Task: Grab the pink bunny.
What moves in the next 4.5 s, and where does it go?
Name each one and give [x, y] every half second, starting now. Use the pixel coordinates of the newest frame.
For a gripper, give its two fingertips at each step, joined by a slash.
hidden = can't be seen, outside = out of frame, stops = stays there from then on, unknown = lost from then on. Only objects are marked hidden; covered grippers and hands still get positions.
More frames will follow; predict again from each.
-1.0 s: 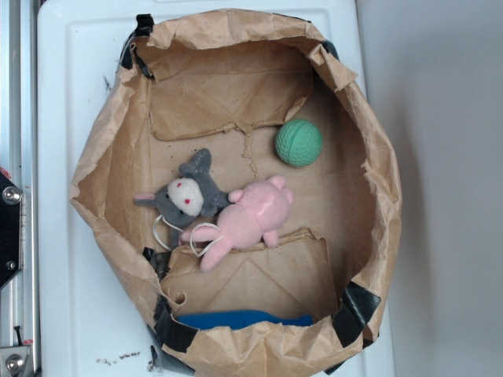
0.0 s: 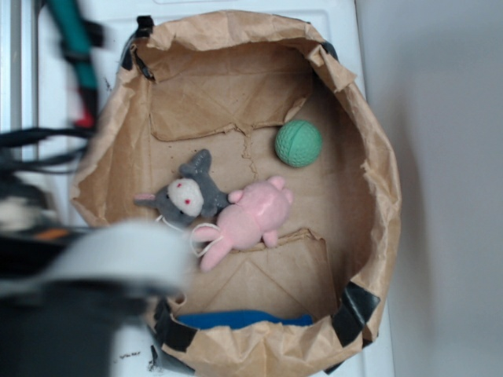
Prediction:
pink plush bunny: [246, 219] [246, 219] [246, 219] [247, 218] [248, 217] [249, 216] [251, 211] [242, 205] [201, 177] [185, 137]
gray plush donkey: [186, 196] [186, 196] [186, 196] [186, 196] [186, 196] [186, 195] [187, 196] [184, 194] [169, 188] [174, 196]
black robot gripper: outside outside [271, 169]/[322, 224] [263, 172]/[311, 224] [250, 178]/[293, 225] [237, 184]/[274, 225] [238, 191]/[259, 214] [233, 189]/[250, 209] [196, 163]/[214, 181] [179, 120]/[197, 141]

